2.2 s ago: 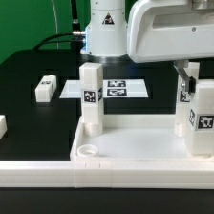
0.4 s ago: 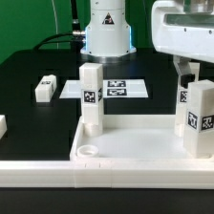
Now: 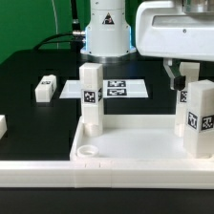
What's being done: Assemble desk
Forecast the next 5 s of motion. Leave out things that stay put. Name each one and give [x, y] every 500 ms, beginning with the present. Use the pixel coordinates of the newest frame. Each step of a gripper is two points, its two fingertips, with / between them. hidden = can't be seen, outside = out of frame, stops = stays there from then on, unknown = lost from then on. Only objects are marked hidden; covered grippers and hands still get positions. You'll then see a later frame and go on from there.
gripper: [183, 90]/outside [179, 96]/outside [180, 97]/outside [191, 97]/[211, 96] [192, 97]/outside [194, 96]/[212, 100] [197, 95]/[211, 101] [183, 94]/outside [175, 97]/outside [177, 97]/outside [181, 95]/outside

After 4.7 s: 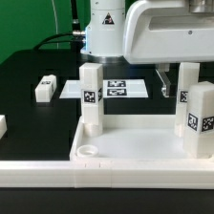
gripper: [175, 95]/outside [187, 95]/outside [191, 95]/[212, 96] [191, 94]/[212, 97] [196, 93]/[210, 97] [194, 92]/[212, 99] [185, 92]/outside [188, 94]/outside [187, 96]/outside [183, 99]/outside [193, 98]/[212, 96]

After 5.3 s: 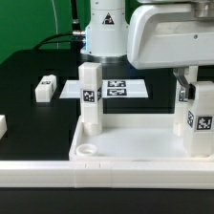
white desk top: [141, 140] [135, 136] stops
white desk leg: [201, 119] [188, 119] [188, 117] [192, 115] stops
white desk leg: [91, 94] [95, 87] [89, 90] [86, 92] stops
white desk leg: [186, 94] [188, 93] [182, 92] [178, 91] stops
gripper: [193, 98]/outside [182, 96]/[204, 99] [174, 97]/[195, 100] [135, 64]/[183, 67] [109, 70]/[156, 73] [57, 74]/[101, 76] [26, 82]/[68, 85] outside/[31, 92] outside/[24, 92] outside/[28, 90] [4, 88]/[34, 89]

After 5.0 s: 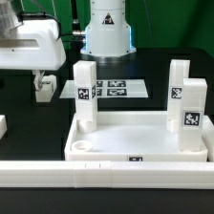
white desk leg: [192, 115] [192, 115] [192, 115] [192, 115] [192, 115] [190, 116] [185, 119] stops
white desk leg: [86, 92] [86, 92] [86, 92] [86, 92] [86, 92] [87, 91] [91, 89] stops
white desk leg: [178, 91] [178, 91] [178, 91] [178, 91] [178, 91] [180, 92] [183, 93] stops
white desk leg: [46, 89] [46, 89] [46, 89] [46, 89] [46, 89] [46, 89] hidden hidden hidden [41, 79] [38, 71]
gripper: [4, 88]/[34, 89] [27, 89]/[54, 89] [27, 92]/[55, 92] [30, 90]/[57, 90] [26, 87]/[54, 87] [28, 91]/[55, 91] [30, 92]/[56, 92] [37, 92]/[49, 92] [36, 87]/[48, 87] [34, 78]/[47, 76] [28, 71]/[42, 69]

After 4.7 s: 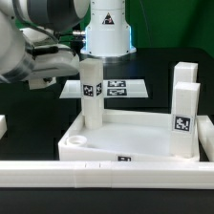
white desk leg: [41, 79] [37, 70] [34, 70] [31, 76] [27, 78] [37, 79] [45, 83] [51, 87] [57, 91] [63, 95] [74, 97]
gripper: [32, 80]/[45, 79] [25, 63]/[39, 61] [23, 65]/[38, 63] [20, 65]/[36, 64] [21, 59]/[38, 59] [24, 61]/[41, 61] [37, 63]/[55, 63] [43, 67]/[64, 66] [44, 70]/[65, 69] [51, 74]/[72, 74] [65, 77]/[85, 77]

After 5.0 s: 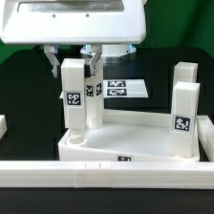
white desk leg: [74, 97] [74, 98] [73, 102] [74, 106] [74, 108] stops
gripper: [65, 77]/[85, 77] [66, 78]/[86, 77] [63, 81]/[83, 81] [65, 87]/[85, 88] [65, 88]/[85, 89] [53, 88]/[96, 89] [47, 71]/[92, 72] [52, 86]/[95, 85] [53, 90]/[97, 87] [60, 89]/[90, 87] [65, 89]/[84, 88]

